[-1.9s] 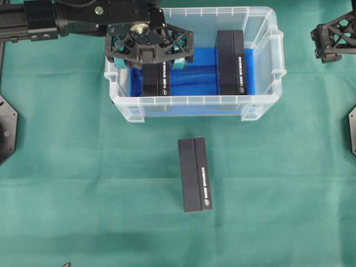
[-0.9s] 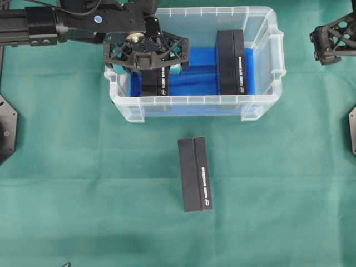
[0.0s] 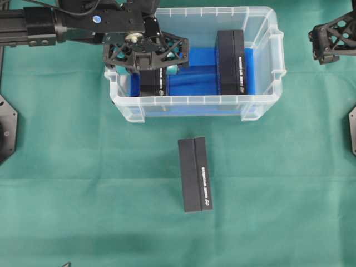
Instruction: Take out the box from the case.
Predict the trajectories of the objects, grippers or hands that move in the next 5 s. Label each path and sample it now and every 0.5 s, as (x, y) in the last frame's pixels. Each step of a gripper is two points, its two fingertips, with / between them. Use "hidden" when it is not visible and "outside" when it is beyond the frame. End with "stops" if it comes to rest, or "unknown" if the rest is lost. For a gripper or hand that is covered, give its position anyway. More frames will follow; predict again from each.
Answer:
black box: (153, 64) (154, 60) (155, 55) (151, 50) (150, 48) (150, 48) (150, 48) (151, 58) (149, 105) (144, 149) (141, 157)
robot's left gripper: (144, 67)/(167, 68) (148, 59)/(174, 59) (143, 42)/(172, 42) (133, 31)/(165, 30) (132, 30)/(165, 29) (132, 30)/(165, 29) (132, 30)/(164, 28) (132, 29)/(164, 28) (136, 87)/(170, 87) (122, 154)/(156, 154) (121, 155)/(153, 156)

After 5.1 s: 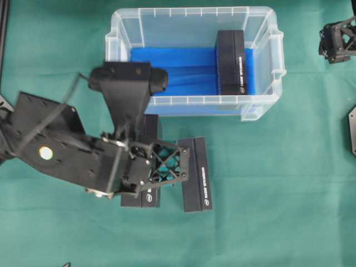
black box: (142, 161) (134, 169) (133, 172) (136, 174) stops
robot's left gripper: (124, 158)/(155, 159) (119, 168)/(145, 168) (120, 171)/(144, 171) (122, 172)/(147, 173) (115, 172)/(155, 172) (119, 173)/(160, 174) (120, 169)/(166, 166) (104, 160)/(152, 159) (32, 159)/(79, 158) (27, 139)/(73, 139) (22, 74)/(68, 72)
robot's right gripper: (320, 47)/outside (320, 48)/outside (320, 49)/outside (320, 49)/outside (321, 49)/outside (321, 49)/outside (321, 49)/outside (321, 49)/outside (322, 50)/outside (326, 51)/outside (327, 51)/outside

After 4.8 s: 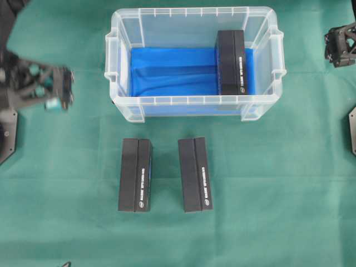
robot's left gripper: (26, 97)/(72, 96) (20, 53)/(65, 53) (25, 56)/(69, 56) (24, 57)/(68, 57) (24, 57)/(68, 56) (20, 57)/(63, 57) (16, 58)/(59, 58) stops
robot's right gripper: (327, 51)/outside (327, 51)/outside (327, 51)/outside (328, 52)/outside (311, 45)/(352, 47) (250, 52)/(290, 51) (217, 56)/(257, 56) (218, 55)/(258, 55) (218, 53)/(258, 53) (218, 51)/(258, 51) (215, 56)/(254, 55)

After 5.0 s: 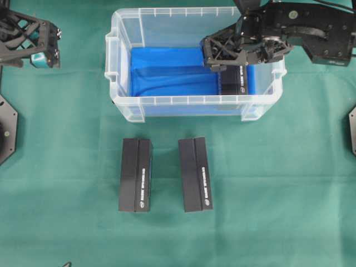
black box: (231, 63) (231, 63) (231, 63) (233, 63) (235, 62) (240, 59) (251, 49) (254, 40) (255, 37) (256, 43) (256, 49)
robot's right gripper: (215, 56)/(254, 55) (213, 62)/(250, 60) (212, 63)/(248, 62) (217, 62)/(243, 62) (218, 62)/(244, 62) (227, 50)/(256, 51) (239, 28)/(272, 30) (242, 10)/(277, 14) (242, 10)/(278, 13) (243, 9)/(278, 12) (242, 21)/(278, 23)

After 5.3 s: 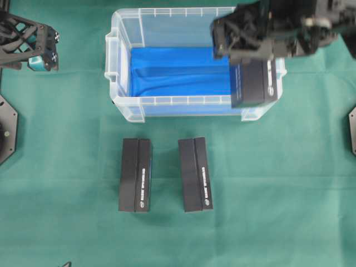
black box: (253, 63) (252, 114) (249, 145) (245, 169) (248, 174) (249, 175) (248, 174) stops
robot's right gripper: (237, 42)/(273, 43) (238, 98)/(275, 99) (236, 131)/(273, 130) (231, 157)/(264, 157) (237, 166)/(265, 166) (236, 166)/(264, 167) (237, 166)/(265, 166) (232, 165)/(272, 165) (229, 161)/(270, 163) (234, 152)/(281, 153) (234, 151)/(282, 153)

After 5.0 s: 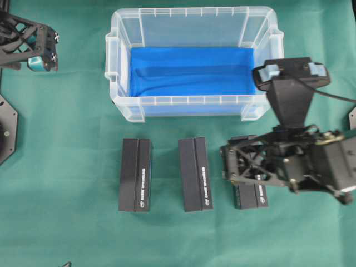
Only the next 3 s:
robot's right gripper: (235, 152)/(282, 153) (281, 153)/(329, 155) (305, 154)/(354, 155) (307, 113)/(355, 113) (300, 70)/(346, 71) (306, 46)/(351, 47) (306, 46)/(351, 47)

